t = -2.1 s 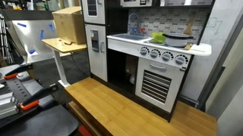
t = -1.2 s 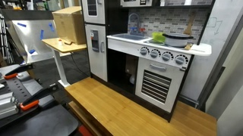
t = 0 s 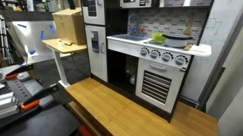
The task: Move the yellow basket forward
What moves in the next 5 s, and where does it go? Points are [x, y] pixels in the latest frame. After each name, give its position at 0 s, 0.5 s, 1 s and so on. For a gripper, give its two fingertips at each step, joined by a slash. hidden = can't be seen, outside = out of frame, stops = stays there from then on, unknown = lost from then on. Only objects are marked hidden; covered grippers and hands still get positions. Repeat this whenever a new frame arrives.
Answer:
black robot gripper: [73, 9]/[87, 6] [90, 6]/[97, 12] [90, 5]/[97, 12] outside outside outside outside [134, 12]/[152, 8] [134, 11]/[151, 7] [135, 13]/[152, 10] [139, 18]/[155, 16]

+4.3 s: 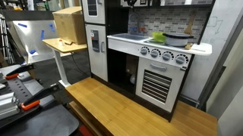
black robot gripper: [134, 11]/[151, 7] [137, 16]/[154, 13] [141, 21]/[156, 19] [145, 25]/[159, 24] [144, 29]/[158, 28] [145, 30]/[158, 28] [146, 31]/[160, 29] [148, 32]/[162, 30] [148, 34]/[163, 32] [148, 36]/[163, 34] [147, 38]/[164, 36]

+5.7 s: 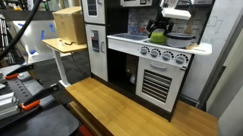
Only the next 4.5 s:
black robot gripper: [149, 38]/[166, 36] [151, 36]/[165, 36] [151, 36]/[164, 36] [152, 37]/[163, 35] [151, 37]/[164, 36] [153, 37]/[166, 36] [154, 37]/[167, 36] [154, 37]/[167, 36] [154, 37]/[166, 35] [150, 39]/[161, 35]

